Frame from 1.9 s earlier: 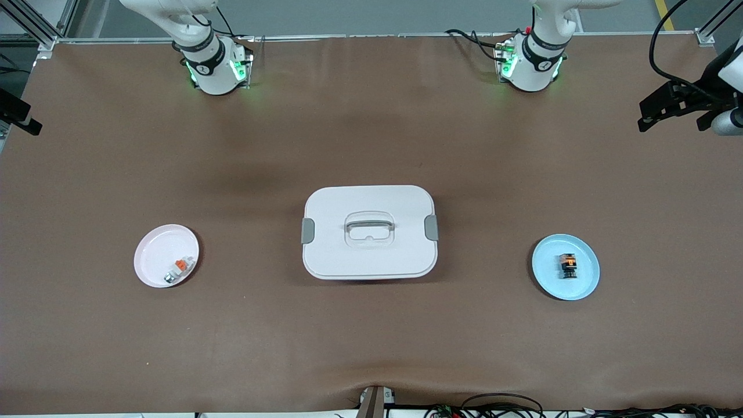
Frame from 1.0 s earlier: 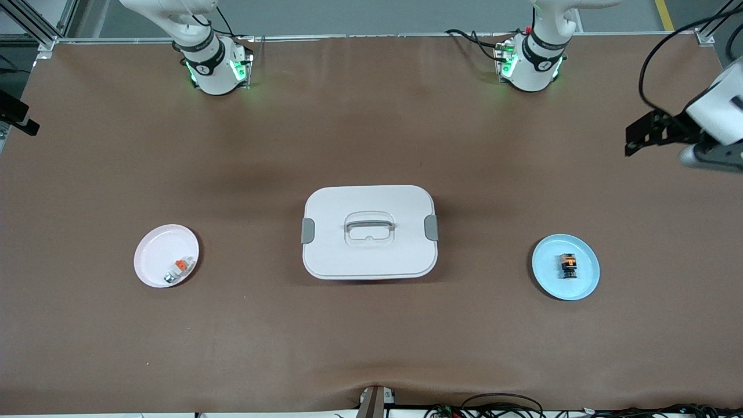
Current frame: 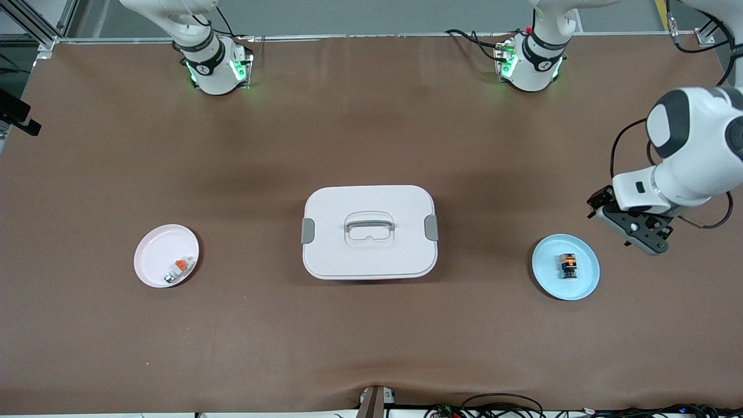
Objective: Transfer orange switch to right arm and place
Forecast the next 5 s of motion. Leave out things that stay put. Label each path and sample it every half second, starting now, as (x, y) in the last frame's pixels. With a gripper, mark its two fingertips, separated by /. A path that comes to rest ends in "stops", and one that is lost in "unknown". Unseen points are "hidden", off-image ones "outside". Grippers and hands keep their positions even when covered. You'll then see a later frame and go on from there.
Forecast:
robot's left gripper: (592, 217)/(626, 242) (586, 229)/(611, 259) (588, 245)/(602, 278) (585, 252)/(590, 284) (579, 256)/(583, 287) (575, 254)/(578, 285) (571, 252)/(574, 283) (569, 253)/(572, 284) (566, 259)/(568, 283) (566, 261)/(568, 284) (577, 264)/(581, 287)

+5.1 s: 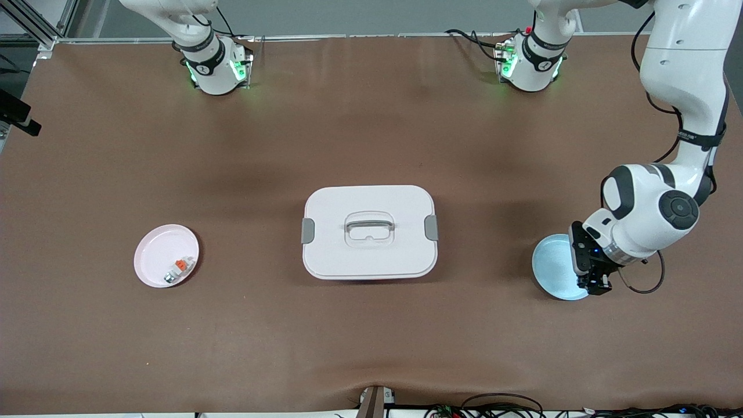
orange and black switch: (583, 266) (574, 265) (565, 263) (539, 256) (487, 239) (439, 223) (419, 211) (389, 188) (365, 178) (345, 168) (322, 165)
robot's left gripper: (580, 263)/(584, 287) (587, 260)/(592, 285) (570, 257)/(575, 284) (539, 248)/(547, 277) (483, 231)/(494, 260) (430, 210)/(446, 238) (412, 203)/(430, 231) (384, 177)/(398, 208) (349, 170)/(376, 192) (329, 166)/(360, 173) (304, 165)/(331, 157)
robot's right gripper: outside/(37, 131) outside/(38, 131) outside/(38, 132) outside/(32, 136) outside/(29, 136) outside/(28, 134) outside/(39, 124) outside/(48, 123) (49, 131)/(82, 121) (83, 135)/(109, 122) (119, 146)/(140, 134)

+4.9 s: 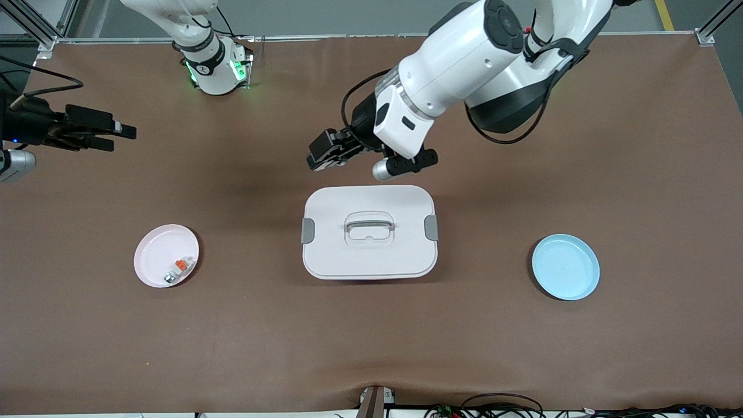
orange and black switch: (324, 164) (317, 170) (310, 177) (304, 179) (301, 176) (301, 175) (301, 175) stops
robot's left gripper: (311, 164)/(338, 159) (297, 173)/(319, 158) (298, 185)/(317, 168) (300, 188)/(318, 170) (296, 184)/(315, 167) (296, 183)/(314, 166) (296, 183)/(314, 166) (296, 184)/(315, 167) (297, 182)/(316, 165) (302, 177)/(321, 160) (299, 176)/(319, 159)
robot's right gripper: (114, 145)/(135, 133) (142, 149)/(161, 139) (192, 154)/(211, 145) (226, 161)/(243, 154) (256, 154)/(271, 143) (267, 154)/(280, 145) (265, 158)/(275, 147) (287, 158)/(299, 146) (301, 163)/(315, 152) (302, 170)/(317, 160) (306, 176)/(321, 166)

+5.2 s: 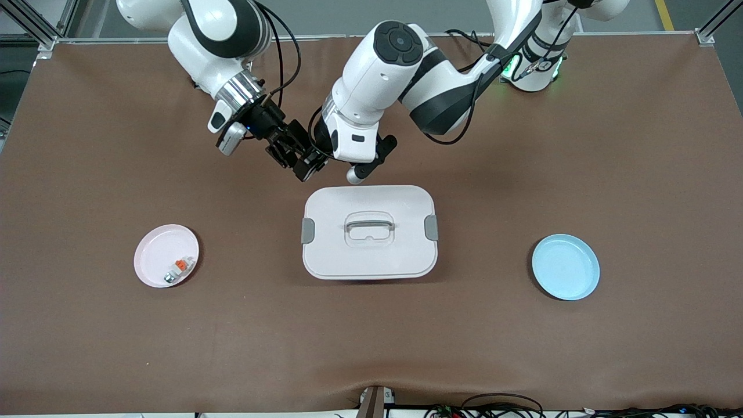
orange and black switch: (304, 171) (304, 172) (304, 173) (302, 175) (298, 181) (292, 194) (288, 200) (285, 203) (294, 203) (279, 207) (234, 207)
robot's left gripper: (300, 177)/(319, 159) (300, 179)/(320, 161) (300, 179)/(320, 161) (299, 180)/(325, 156) (316, 190)/(337, 162) (381, 201)/(402, 169) (477, 207)/(505, 176) (529, 208)/(574, 190) (539, 209)/(587, 200) (532, 210)/(579, 203) (527, 209)/(574, 201)
robot's right gripper: (308, 176)/(322, 167) (316, 175)/(323, 170) (316, 175)/(323, 170) (314, 177)/(322, 173) (308, 188)/(317, 184) (300, 199)/(310, 195) (293, 205)/(302, 202) (291, 207)/(301, 203) (302, 206)/(312, 203) (289, 206)/(299, 205) (235, 203)/(248, 204)

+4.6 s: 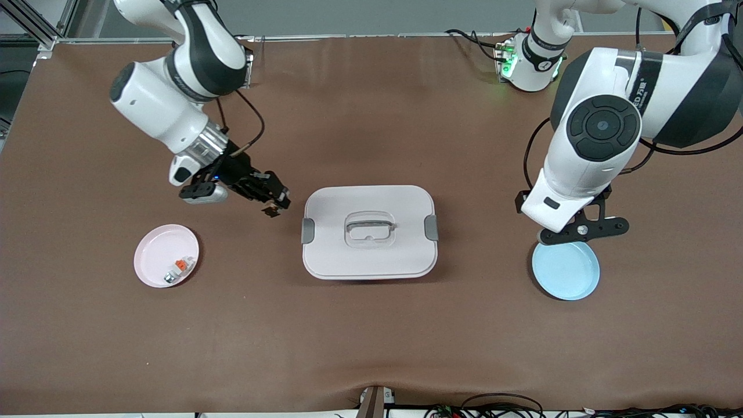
orange and black switch: (274, 208) (223, 207) (187, 210) (167, 212) (156, 214) (143, 219) (140, 230) (144, 242) (145, 247) (149, 248) (153, 247)
robot's left gripper: (532, 210)/(579, 203) (527, 209)/(574, 201) (541, 210)/(588, 201) (577, 206)/(626, 193) (612, 189)/(665, 179) (624, 165)/(673, 157) (621, 152)/(670, 145) (620, 148)/(669, 141) (624, 149)/(672, 141) (618, 171)/(666, 164) (614, 188)/(663, 182)
robot's right gripper: (277, 206)/(288, 205) (224, 202)/(237, 203) (176, 205)/(191, 207) (166, 212)/(182, 207) (153, 217)/(167, 207) (136, 222)/(148, 209) (132, 238)/(142, 225) (142, 251)/(149, 238) (141, 256)/(146, 243) (146, 258)/(152, 245) (151, 253)/(156, 241)

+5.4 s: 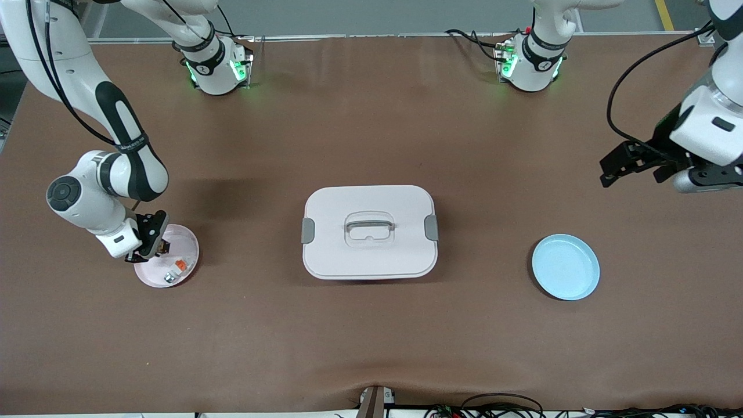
robot's left gripper: (603, 183)/(652, 179) (593, 173)/(642, 169) (597, 154)/(648, 150) (595, 158)/(645, 154) (606, 164)/(656, 159) (634, 168)/(684, 159) (644, 146)/(695, 137) (637, 159)/(685, 149) (641, 144)/(692, 139) (640, 135)/(693, 133) (636, 134)/(689, 133)
robot's right gripper: (155, 255)/(160, 243) (161, 256)/(166, 243) (156, 261)/(167, 238) (148, 257)/(163, 228) (135, 240)/(158, 214) (102, 234)/(135, 217) (78, 218)/(116, 211) (31, 194)/(76, 189) outside/(48, 181) outside/(40, 174) outside/(30, 150)

